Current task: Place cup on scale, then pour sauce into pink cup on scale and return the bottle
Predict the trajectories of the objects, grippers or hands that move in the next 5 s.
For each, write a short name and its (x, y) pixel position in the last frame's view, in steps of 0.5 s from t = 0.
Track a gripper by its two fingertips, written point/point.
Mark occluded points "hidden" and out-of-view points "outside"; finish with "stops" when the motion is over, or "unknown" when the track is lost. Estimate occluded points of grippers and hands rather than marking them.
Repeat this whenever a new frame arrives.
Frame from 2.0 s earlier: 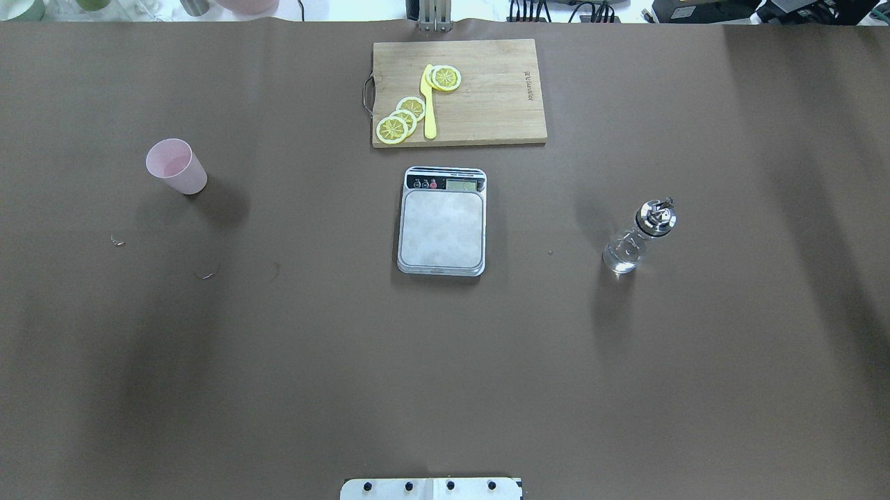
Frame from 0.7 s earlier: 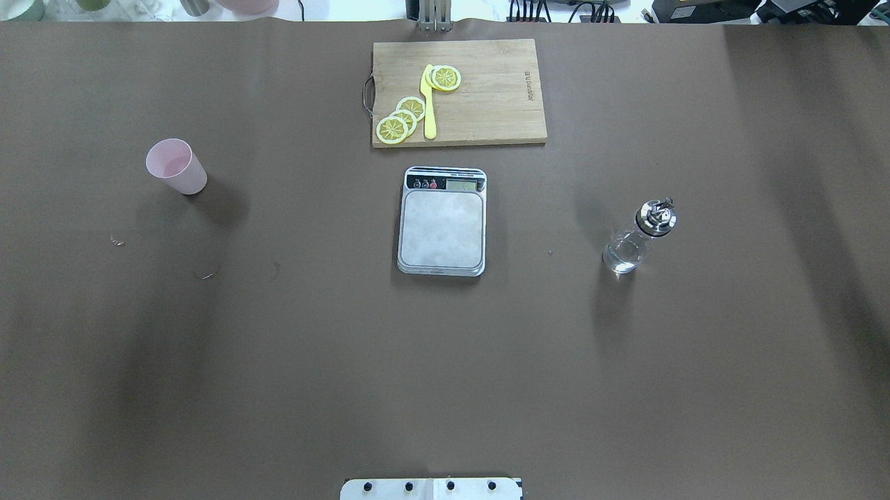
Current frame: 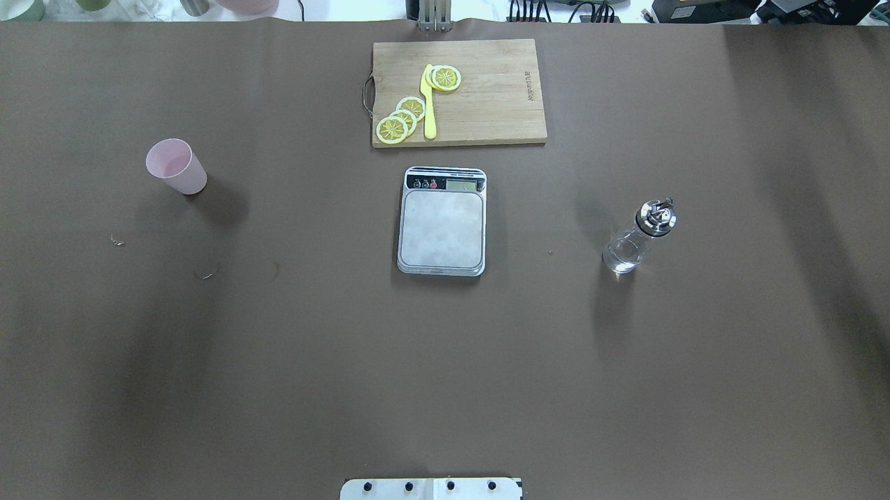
pink plastic cup: (177, 167) (177, 167) (177, 167) (177, 167) (177, 167) (177, 167) (177, 167) (181, 169) (251, 159) (323, 148) (394, 144)
robot's left gripper: outside outside outside (66, 135)/(123, 126) (112, 157)/(165, 150) (114, 163)/(164, 156) (135, 172)/(168, 167) (153, 168)/(155, 168) (150, 124)/(152, 123) (237, 116)/(239, 115) (376, 152)/(378, 150)

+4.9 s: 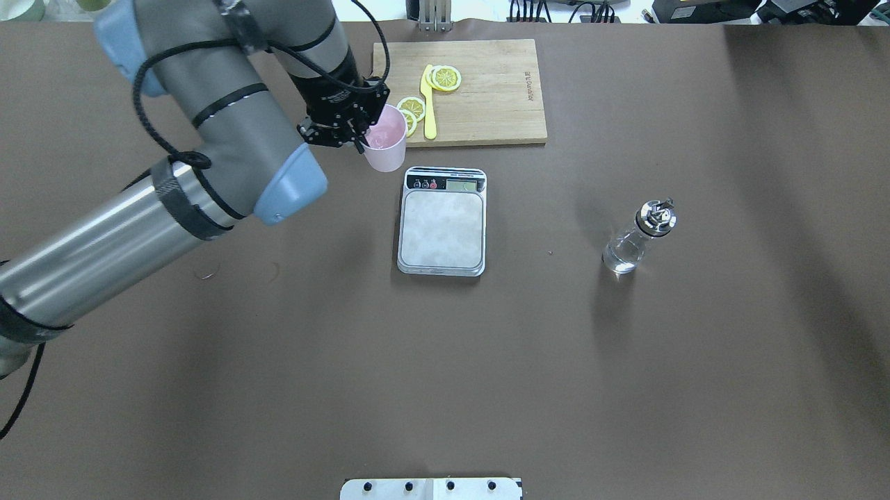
pink plastic cup: (384, 139) (438, 173) (446, 201) (445, 209) stops
robot's left gripper: (357, 147)/(359, 146) (418, 182)/(420, 181) (426, 210)/(428, 209) (424, 218)/(427, 216) (402, 213)/(436, 192) (332, 198)/(384, 169) (279, 193)/(333, 166) (249, 198)/(304, 174) (240, 201)/(294, 177) (235, 200)/(290, 180) (232, 200)/(287, 181)
robot's right gripper: outside outside outside outside outside outside (821, 120)/(881, 116) (744, 167)/(801, 158) (699, 225)/(757, 217) (662, 258)/(720, 248) (642, 270)/(695, 258)

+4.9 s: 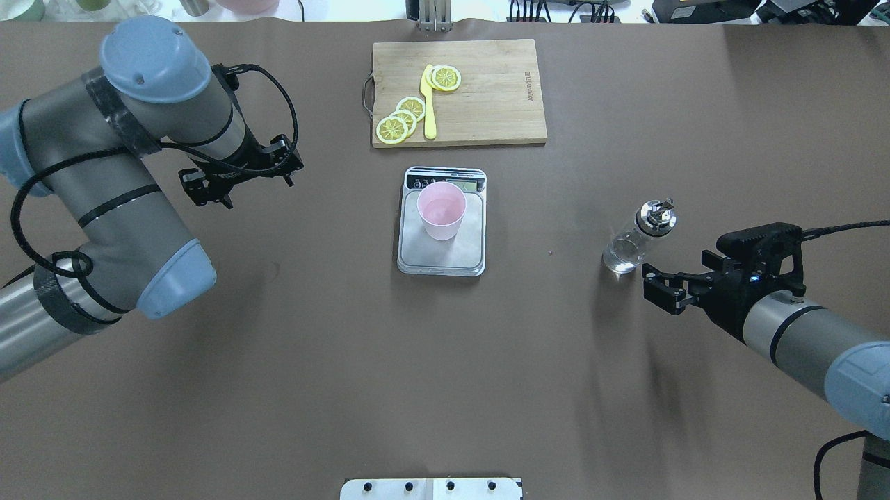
glass bottle with metal spout: (640, 237) (640, 237) (640, 237) (640, 237) (640, 237) (638, 235) (635, 234) (615, 192) (581, 174) (572, 171) (566, 172)
robot's left gripper: (232, 200)/(287, 180) (230, 201)/(285, 182) (229, 200)/(284, 182) (229, 199)/(283, 181) (233, 197)/(286, 180) (233, 196)/(287, 179) (234, 195)/(288, 178) (215, 169)/(271, 154) (143, 120)/(205, 113) (78, 97)/(144, 100) (61, 100)/(127, 103)
robot's right gripper: (644, 269)/(699, 257) (632, 268)/(684, 255) (627, 262)/(678, 247) (613, 253)/(662, 237) (615, 241)/(663, 226) (606, 229)/(653, 215) (609, 221)/(643, 210) (600, 193)/(636, 177) (569, 171)/(604, 148) (556, 172)/(586, 145) (542, 175)/(564, 145)

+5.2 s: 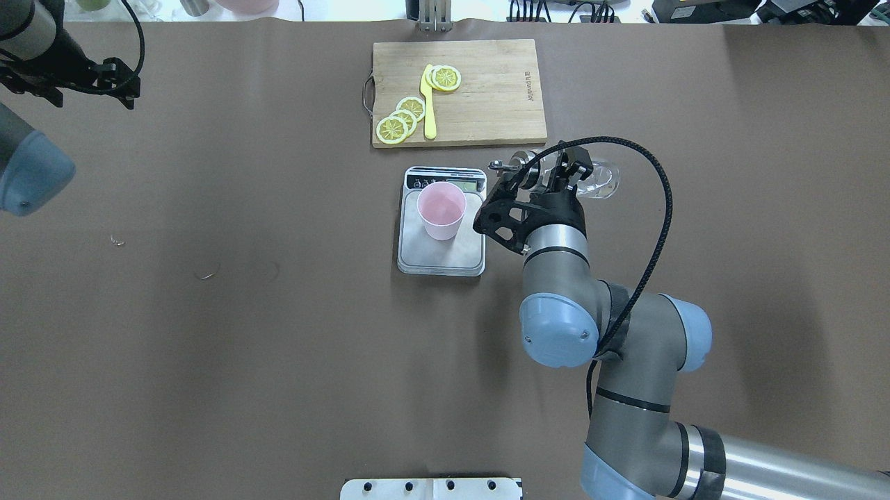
glass bottle with metal spout: (562, 174) (550, 174) (540, 165) (543, 161) (547, 156) (551, 152) (553, 165) (590, 161) (653, 152) (690, 153) (723, 155)
robot's right gripper: (538, 181)/(557, 152) (532, 177)/(543, 148) (524, 169)/(529, 141) (530, 159)/(529, 132) (538, 153)/(535, 127) (539, 151)/(537, 126) (536, 164)/(545, 138) (557, 165)/(581, 137) (623, 148)/(660, 125) (690, 148)/(727, 135) (725, 142)/(759, 133)

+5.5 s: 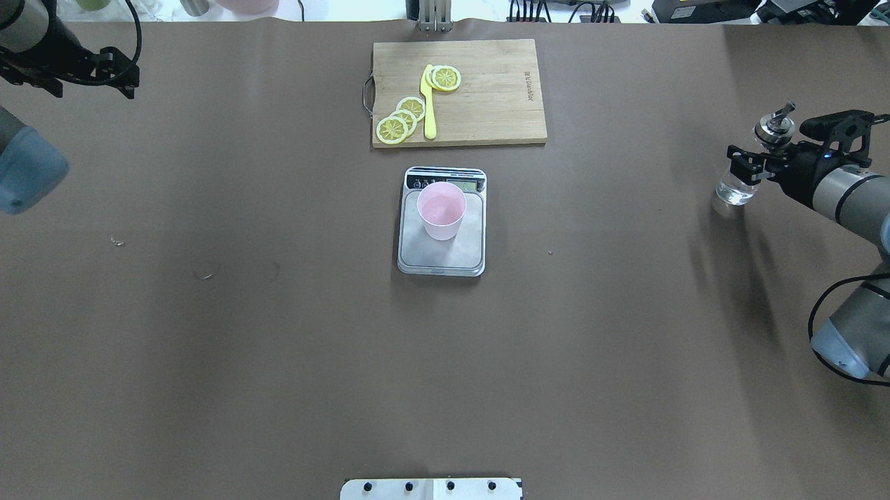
glass bottle with metal spout: (754, 158) (752, 161) (753, 164) (756, 175) stops
robot's left gripper: (62, 89)/(128, 92) (61, 90)/(128, 92) (61, 90)/(128, 92) (61, 89)/(128, 91) (62, 90)/(128, 92) (61, 90)/(127, 93) (59, 91)/(126, 93) (53, 84)/(120, 87) outside/(29, 60) outside outside
robot's right gripper: (731, 151)/(764, 144) (730, 154)/(763, 147) (730, 156)/(770, 147) (763, 183)/(812, 173) (790, 208)/(839, 196) (856, 195)/outside outside outside outside outside outside

